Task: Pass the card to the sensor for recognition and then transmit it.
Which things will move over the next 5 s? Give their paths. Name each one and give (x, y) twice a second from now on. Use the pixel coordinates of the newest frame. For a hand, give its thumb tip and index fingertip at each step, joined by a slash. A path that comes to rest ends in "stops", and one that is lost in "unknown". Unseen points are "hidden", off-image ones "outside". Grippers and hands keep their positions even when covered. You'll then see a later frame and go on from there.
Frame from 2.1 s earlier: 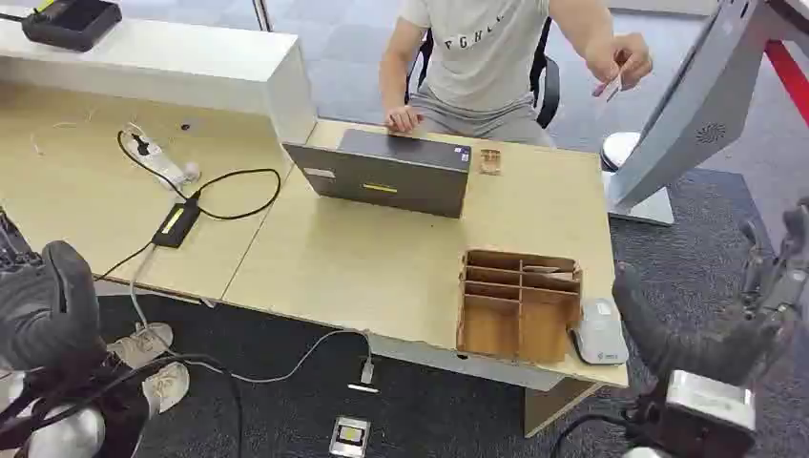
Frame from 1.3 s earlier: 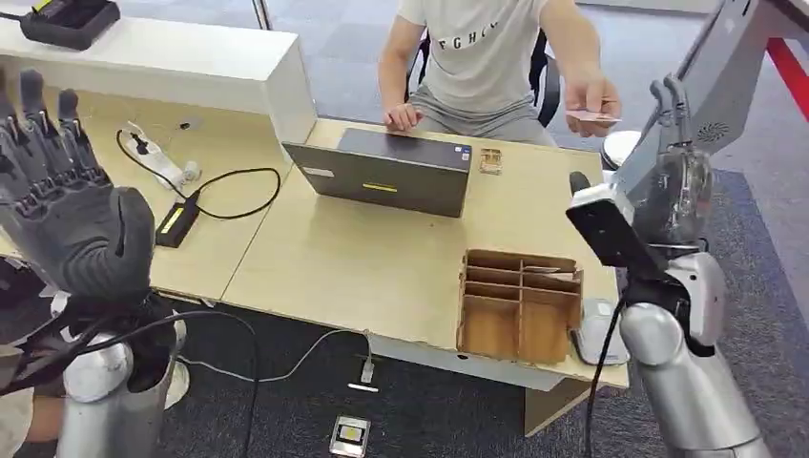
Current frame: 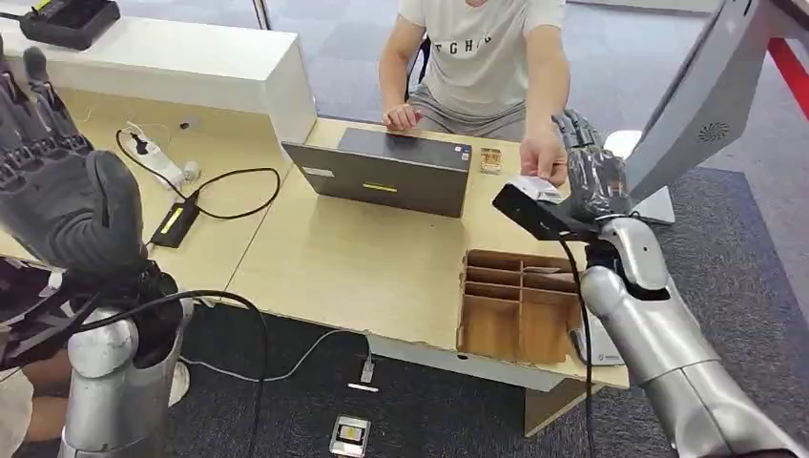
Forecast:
white ID card: (536, 187) (559, 187) (578, 202) (606, 219) (672, 276) (666, 326) (655, 350) (645, 348) (637, 341) (631, 340) (628, 343)
left robot hand: (101, 157)/(34, 53) (96, 163)/(19, 63) (98, 169)/(20, 67) (96, 174)/(20, 72) (81, 191)/(2, 102) (70, 197)/(0, 138) (61, 192)/(0, 136) (64, 186)/(0, 120) (73, 185)/(0, 98) (79, 185)/(1, 88) (82, 185)/(2, 87)
right robot hand: (537, 199)/(557, 118) (556, 194)/(556, 172) (574, 214)/(567, 195) (604, 231)/(593, 210) (668, 285)/(657, 266) (664, 336)/(653, 314) (658, 358)/(646, 335) (650, 357)/(639, 334) (643, 350)/(631, 328) (638, 348)/(626, 328) (634, 351)/(623, 332)
human hand on the right: (544, 176)/(555, 182) (548, 169)/(559, 179) (549, 166)/(555, 178) (542, 175)/(549, 184) (534, 177)/(538, 186) stops

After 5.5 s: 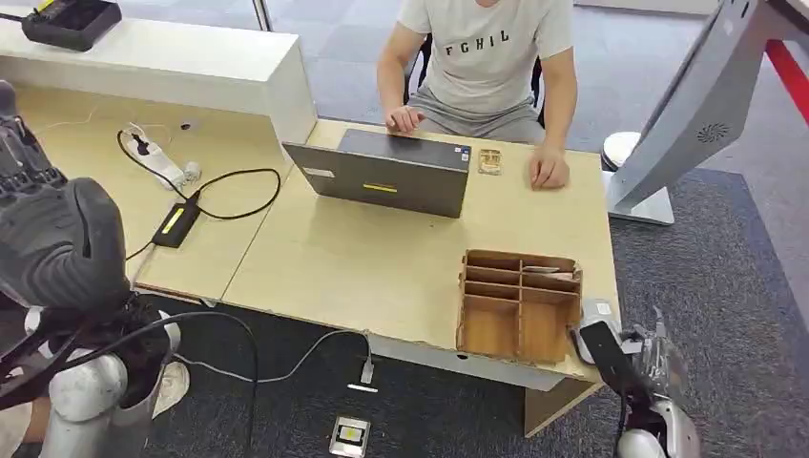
white ID card: (626, 345) (638, 300) (650, 251) (636, 183) (596, 152) (569, 156) (561, 168) (548, 135) (548, 128) (543, 154) (534, 167)
left robot hand: (85, 185)/(4, 86) (92, 182)/(16, 81) (99, 179)/(28, 75) (107, 173)/(40, 69) (108, 168)/(46, 65) (109, 164)/(49, 63) (111, 163)/(53, 64) (113, 164)/(55, 70) (102, 180)/(35, 94) (82, 198)/(8, 117) (79, 197)/(8, 115)
right robot hand: (631, 354)/(621, 335) (639, 310)/(628, 291) (648, 262)/(637, 244) (633, 196)/(623, 176) (598, 164)/(588, 145) (577, 168)/(567, 148) (572, 178)/(564, 156) (567, 190)/(581, 129) (570, 237)/(590, 154) (567, 292)/(579, 205) (553, 313)/(563, 224)
human hand on the right: (532, 176)/(536, 186) (532, 176)/(536, 186) (532, 176)/(536, 186) (531, 175)/(536, 186) (527, 150)/(545, 168) (528, 136)/(554, 160) (537, 151)/(555, 173) (537, 132)/(549, 145) (543, 128)/(549, 140) (538, 151)/(542, 165) (528, 162)/(533, 178)

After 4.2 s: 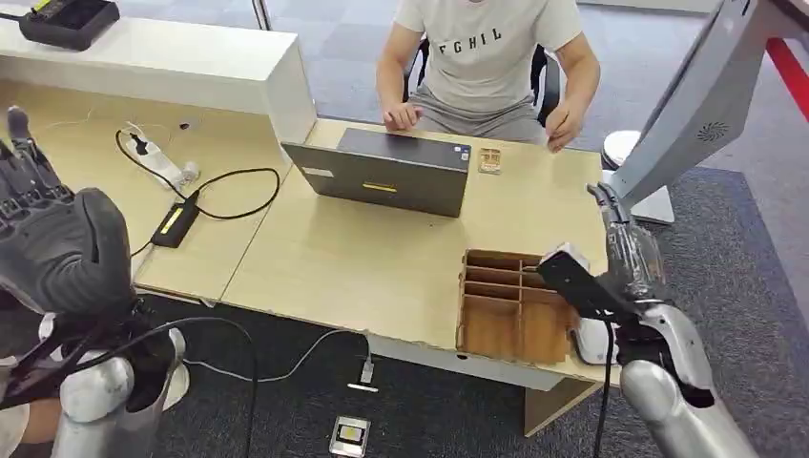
white ID card: (552, 137) (535, 170) (533, 166) stops
left robot hand: (91, 194)/(16, 113) (73, 201)/(0, 121) (84, 194)/(15, 109) (95, 187)/(30, 97) (99, 186)/(36, 96) (101, 186)/(37, 98) (101, 186)/(37, 99) (102, 187)/(38, 99) (103, 186)/(40, 99) stops
right robot hand: (575, 272)/(590, 189) (560, 310)/(569, 220) (547, 316)/(558, 228) (534, 321)/(548, 235) (539, 310)/(558, 232) (548, 301)/(569, 228) (551, 299)/(571, 229) (545, 294)/(563, 226) (544, 294)/(562, 227) (545, 289)/(551, 248) (550, 282)/(548, 265)
human hand on the right: (549, 134)/(552, 148) (530, 166)/(532, 180) (527, 159)/(533, 177) (525, 152)/(534, 174) stops

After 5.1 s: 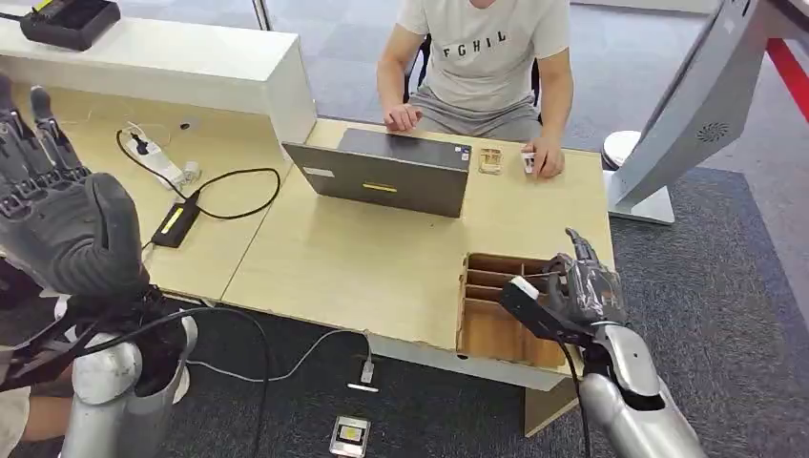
beige card: (541, 276) (541, 276) (540, 276) (539, 274) (538, 273) (551, 262) (581, 238) (589, 211) (562, 180) (536, 148) (532, 148)
left robot hand: (104, 180)/(39, 92) (106, 180)/(42, 92) (107, 181)/(42, 94) (107, 181)/(40, 94) (106, 181)/(39, 95) (105, 182)/(38, 96) (106, 184)/(40, 100) (108, 182)/(45, 97) (113, 173)/(57, 85) (118, 163)/(69, 72) (123, 163)/(72, 74)
right robot hand: (551, 281)/(547, 268) (551, 281)/(545, 268) (536, 291)/(542, 247) (541, 285)/(540, 258) (544, 280)/(538, 264) (554, 270)/(548, 253) (582, 245)/(575, 226) (588, 218)/(582, 197) (565, 186)/(560, 166) (541, 154)/(537, 134) (530, 162)/(534, 124)
human hand on the right: (525, 151)/(535, 175) (525, 151)/(535, 175) (525, 151)/(535, 175) (525, 151)/(535, 175) (524, 152)/(534, 175) (522, 155)/(533, 175) (520, 160)/(531, 176) (522, 157)/(532, 171) (528, 140)/(537, 156) (533, 124)/(542, 140) (527, 133)/(535, 148)

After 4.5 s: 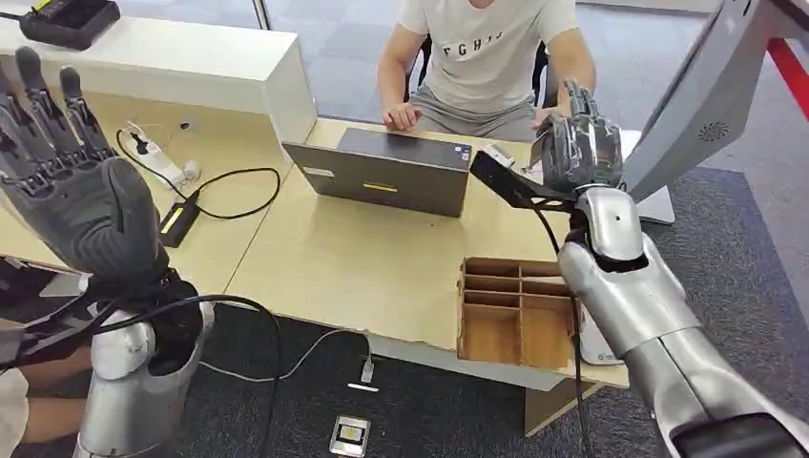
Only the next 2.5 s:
beige card: (536, 148) (532, 148) (528, 148) (525, 148) (538, 132) (535, 134)
left robot hand: (118, 163)/(69, 72) (123, 163)/(72, 74) (128, 163)/(75, 76) (133, 163)/(77, 78) (87, 178)/(8, 103) (43, 187)/(0, 168)
right robot hand: (541, 154)/(537, 134) (530, 162)/(534, 124) (518, 170)/(531, 113) (507, 178)/(527, 103) (503, 228)/(578, 151) (540, 257)/(638, 206)
human hand on the right: (533, 124)/(542, 140) (527, 133)/(535, 148) (521, 143)/(528, 156) (514, 152)/(521, 163) (532, 132)/(541, 140) (537, 139)/(545, 149)

